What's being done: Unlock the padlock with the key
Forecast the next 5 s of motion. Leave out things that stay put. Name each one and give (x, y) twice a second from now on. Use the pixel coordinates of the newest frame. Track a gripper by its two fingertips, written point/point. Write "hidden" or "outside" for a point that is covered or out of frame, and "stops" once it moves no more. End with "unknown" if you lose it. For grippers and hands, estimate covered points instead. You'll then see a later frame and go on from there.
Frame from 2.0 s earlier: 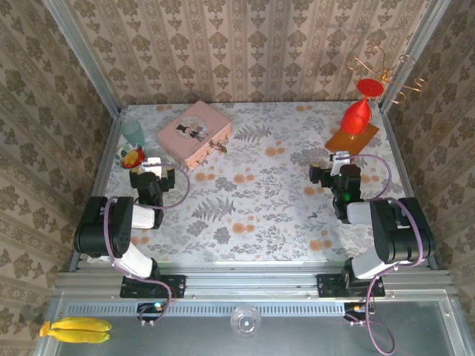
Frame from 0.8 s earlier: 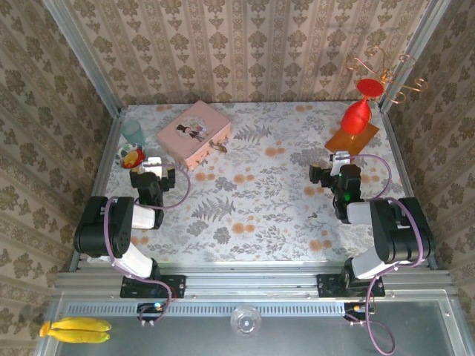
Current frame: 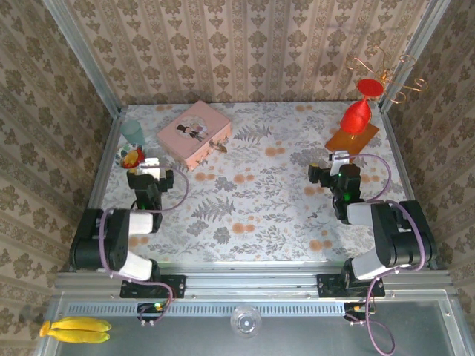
robot's left gripper: (137, 168)/(164, 167) (137, 153)/(168, 152) (130, 178)/(154, 167) (147, 188)/(169, 178) (198, 201)/(220, 209) (219, 211)/(239, 226) (215, 204)/(236, 220) (214, 202)/(235, 218) (212, 202)/(234, 217) stops
robot's right gripper: (315, 164)/(340, 163) (316, 158)/(343, 155) (322, 156)/(346, 162) (304, 182)/(326, 187) (293, 204)/(314, 208) (305, 218)/(323, 222) (310, 217)/(320, 219) (305, 210)/(313, 211) (311, 212)/(318, 213) (314, 212)/(317, 212) (311, 214)/(312, 214)

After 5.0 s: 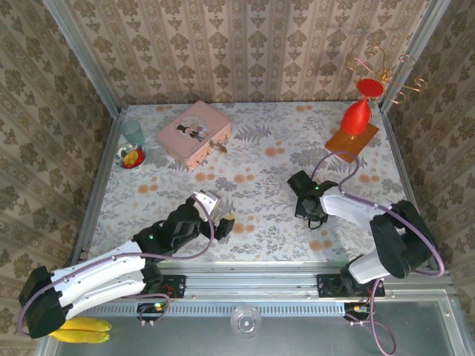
small silver key: hidden (282, 211) (265, 211) (260, 209) (260, 209) (259, 209) (259, 209) (259, 209) (258, 209) (257, 210) (244, 208)
robot's left gripper: (208, 200)/(231, 215) (205, 199)/(229, 213) (217, 205)/(238, 218) (238, 206)/(249, 213) (250, 206)/(257, 210) (255, 207)/(257, 207) (255, 205)/(259, 207) (251, 205)/(257, 208) (252, 208)/(258, 211) (254, 214)/(255, 214) (245, 207)/(246, 208)
robot's right gripper: (311, 213)/(311, 214) (288, 205)/(289, 205) (269, 209)/(269, 209) (264, 205)/(264, 206) (262, 206)/(262, 206) (262, 206)/(262, 207) (262, 206)/(262, 206) (263, 206)/(263, 206) (263, 205)/(263, 206) (263, 207)/(263, 207) (265, 198)/(271, 207)

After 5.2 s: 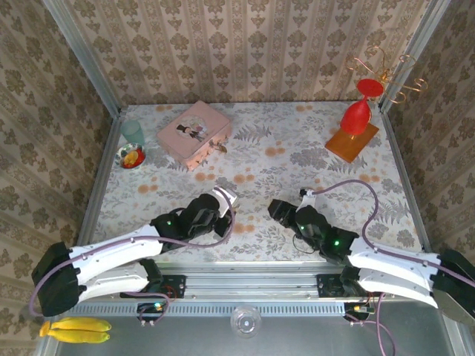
small silver key: (237, 207) hidden (237, 214) (242, 218) (247, 222) (247, 225) (248, 226) (248, 226) (265, 209) (283, 206) (294, 208)
robot's left gripper: (233, 209)/(234, 210) (222, 207)/(223, 208) (234, 215)/(234, 216) (240, 220)/(240, 220) (243, 223)/(243, 224) (244, 225)/(244, 226) (244, 227)/(244, 227) (244, 225)/(244, 227) (204, 193)/(215, 200) (183, 187)/(197, 187) (196, 166)/(213, 164)
robot's right gripper: (272, 201)/(283, 205) (268, 212)/(284, 204) (256, 219)/(268, 211) (249, 220)/(255, 210) (251, 226)/(253, 218) (249, 227)/(251, 222) (250, 227)/(251, 226) (251, 226)/(251, 226) (266, 212)/(266, 211) (290, 207)/(290, 207) (294, 213)/(294, 212)

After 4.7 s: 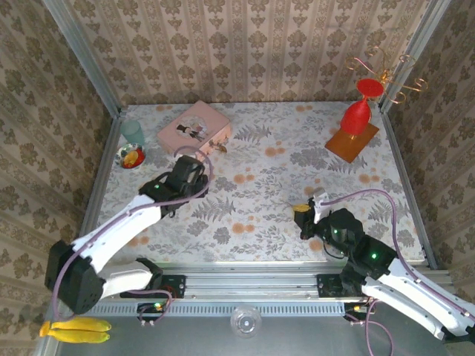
small silver key: (292, 205) (295, 210) (295, 210) (294, 211) (293, 211) (293, 211) (295, 210) (292, 212) (287, 212) (282, 212) (276, 214)
pink tin case: (194, 134) (194, 134) (194, 134) (194, 134) (194, 133) (194, 132) (209, 139) (231, 160) (236, 169) (235, 172) (235, 173)
robot's left gripper: (187, 182)/(202, 181) (205, 161)/(221, 157) (216, 154)/(228, 147) (215, 149)/(224, 141) (217, 145)/(220, 142) (220, 143)/(221, 142) (230, 156)/(231, 156) (244, 189)/(245, 189) (234, 204)/(241, 206) (225, 206)/(238, 209) (234, 204)/(247, 204)
robot's right gripper: (294, 208)/(294, 208) (297, 211)/(297, 210) (295, 213)/(296, 213) (296, 213)/(296, 213) (295, 214)/(296, 214) (295, 214)/(296, 214) (298, 211)/(299, 211) (295, 215)/(295, 215) (291, 214)/(291, 214) (284, 212)/(284, 212) (279, 217)/(279, 217)

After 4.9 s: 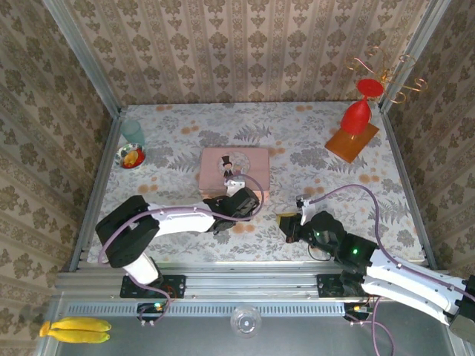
small silver key: (276, 214) (277, 214) (277, 215) (276, 215) (274, 216) (275, 215) (275, 215) (272, 218) (264, 222) (256, 223) (252, 220)
robot's left gripper: (234, 204)/(247, 204) (232, 206)/(245, 206) (217, 208)/(231, 209) (219, 208)/(232, 211) (227, 210)/(236, 212) (234, 209)/(239, 210) (237, 211)/(239, 211) (236, 210)/(238, 210) (235, 209)/(236, 208) (235, 211)/(236, 211) (237, 212)/(238, 212)
robot's right gripper: (279, 217)/(279, 217) (279, 216)/(280, 216) (279, 217)/(280, 216) (278, 218)/(278, 218) (276, 219)/(276, 219) (276, 219)/(276, 219) (276, 219)/(277, 219) (275, 219)/(275, 219) (266, 225)/(266, 225) (256, 224)/(257, 225) (252, 222)/(252, 222)

